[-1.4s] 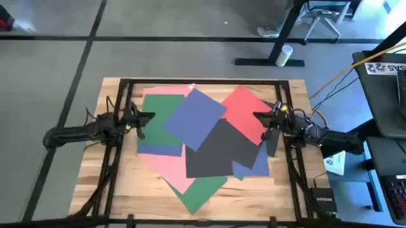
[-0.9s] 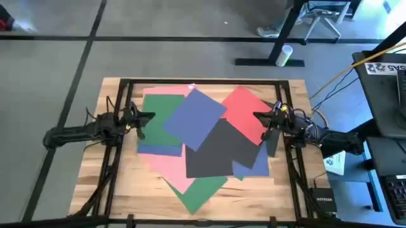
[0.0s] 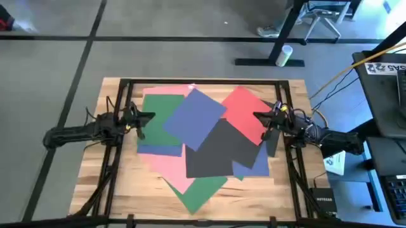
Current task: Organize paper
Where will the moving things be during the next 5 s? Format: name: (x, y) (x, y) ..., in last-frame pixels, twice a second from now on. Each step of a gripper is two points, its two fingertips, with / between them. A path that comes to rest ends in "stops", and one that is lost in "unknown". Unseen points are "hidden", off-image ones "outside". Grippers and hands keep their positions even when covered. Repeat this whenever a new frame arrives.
right gripper: (253, 114)/(253, 113) (253, 114)/(253, 113) (253, 114)/(253, 113) (253, 114)/(253, 113) (253, 114)/(253, 113) (253, 114)/(253, 113) (253, 114)/(253, 113) (254, 108)/(254, 107) (257, 94)/(258, 93) (243, 88)/(243, 86) (228, 95)/(228, 93)

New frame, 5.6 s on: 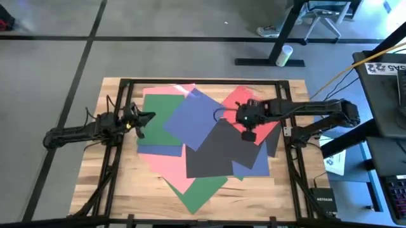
red paper sheet: (249, 115) (249, 115) (249, 115) (249, 115) (248, 115) (246, 114) (245, 113) (247, 114) (248, 111) (251, 106) (253, 101)
left gripper: (156, 114)/(156, 113) (157, 118)/(157, 117) (160, 121)/(160, 120) (160, 121)/(160, 120) (160, 122)/(160, 120) (160, 123)/(160, 121) (163, 126)/(163, 124) (172, 131)/(172, 129) (193, 134)/(193, 132) (211, 136)/(211, 134) (228, 139)/(228, 137)
right gripper: (237, 120)/(237, 113) (244, 141)/(244, 130) (249, 150)/(249, 139) (248, 149)/(249, 138) (248, 148)/(249, 138) (243, 145)/(246, 136) (241, 138)/(242, 136) (243, 129)/(244, 128) (250, 116)/(251, 115) (255, 110)/(256, 108) (259, 103)/(261, 101)

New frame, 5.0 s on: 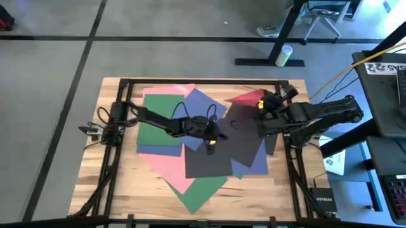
red paper sheet: (253, 101) (255, 99) (254, 100) (251, 101) (248, 105) (242, 116) stops
pile of multicolored paper sheets: (200, 141) (200, 141) (200, 141) (193, 140) (187, 140) stops
left gripper: (228, 139)/(228, 137) (232, 140)/(232, 138) (231, 129)/(231, 127) (222, 133)/(223, 131) (215, 135)/(216, 133) (213, 135)/(213, 133) (213, 135)/(214, 133) (225, 132)/(225, 130) (233, 128)/(233, 126) (210, 127)/(210, 125) (203, 127)/(203, 125)
right gripper: (259, 103)/(261, 101) (260, 103)/(261, 101) (260, 103)/(261, 101) (259, 104)/(261, 102) (257, 110)/(259, 107) (251, 124)/(254, 118) (244, 140)/(246, 130) (245, 141)/(247, 131) (246, 149)/(248, 138) stops

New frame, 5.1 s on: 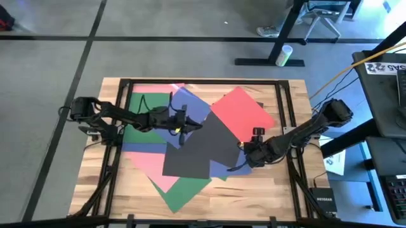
red paper sheet: (242, 116) (242, 116) (242, 116) (242, 120) (242, 124) (242, 128) (248, 152) (254, 176) (256, 182) stops
right gripper: (246, 148)/(247, 138) (246, 148)/(247, 138) (244, 148)/(246, 138) (242, 148)/(244, 141) (240, 149)/(241, 144) (238, 149)/(239, 147) (241, 160)/(243, 158) (245, 171)/(246, 168) (246, 173)/(247, 170) (246, 174)/(247, 168) (252, 173)/(253, 168)

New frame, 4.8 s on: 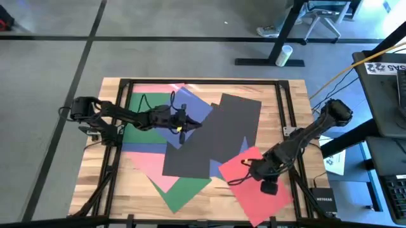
red paper sheet: (256, 185) (256, 185) (256, 185) (255, 186) (255, 186) (254, 187) (249, 188) (244, 190) stops
left gripper: (202, 126)/(202, 124) (202, 126)/(202, 124) (201, 126)/(201, 125) (201, 126)/(201, 125) (201, 126)/(201, 125) (200, 127)/(200, 125) (200, 126)/(200, 125) (200, 126)/(200, 124) (200, 126)/(200, 124) (203, 137)/(203, 135) (207, 139)/(207, 138)
right gripper: (249, 170)/(251, 163) (255, 179)/(256, 175) (253, 182)/(254, 179) (255, 184)/(257, 181) (257, 186)/(259, 183) (259, 188)/(261, 186) (252, 173)/(253, 170) (244, 157)/(245, 155) (237, 145)/(237, 142) (235, 149)/(236, 146) (237, 150)/(238, 148)

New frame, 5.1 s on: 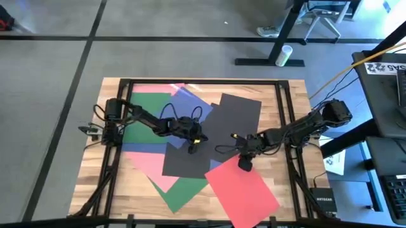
red paper sheet: (242, 191) (244, 191) (244, 191) (244, 191) (247, 187) (247, 186) (250, 185) (252, 185) (252, 185) (262, 182) (263, 181)
left gripper: (207, 140)/(208, 138) (207, 141)/(207, 139) (216, 139)/(217, 137) (214, 141)/(215, 139) stops
right gripper: (237, 151)/(238, 148) (239, 151)/(239, 148) (239, 151)/(239, 148) (239, 150)/(240, 147) (242, 146)/(243, 143) (243, 152)/(244, 149) (249, 157)/(250, 155) (250, 160)/(251, 157) (250, 162)/(251, 159) (258, 162)/(259, 160) (258, 161)/(258, 158)

